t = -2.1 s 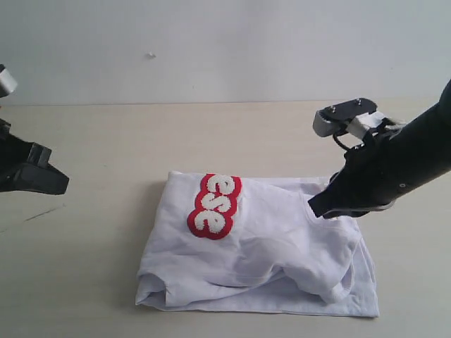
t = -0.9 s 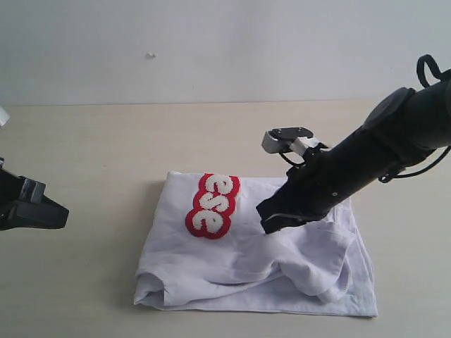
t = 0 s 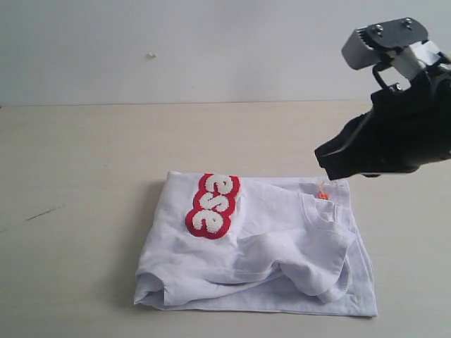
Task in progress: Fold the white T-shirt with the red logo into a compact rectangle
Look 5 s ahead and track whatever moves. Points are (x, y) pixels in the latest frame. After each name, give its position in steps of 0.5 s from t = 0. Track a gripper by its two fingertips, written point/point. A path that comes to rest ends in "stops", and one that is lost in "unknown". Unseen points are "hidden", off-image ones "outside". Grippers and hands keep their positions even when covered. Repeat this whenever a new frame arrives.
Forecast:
robot's right gripper: (319, 159)/(323, 157) (388, 153)/(393, 150) outside outside outside outside outside outside outside stops

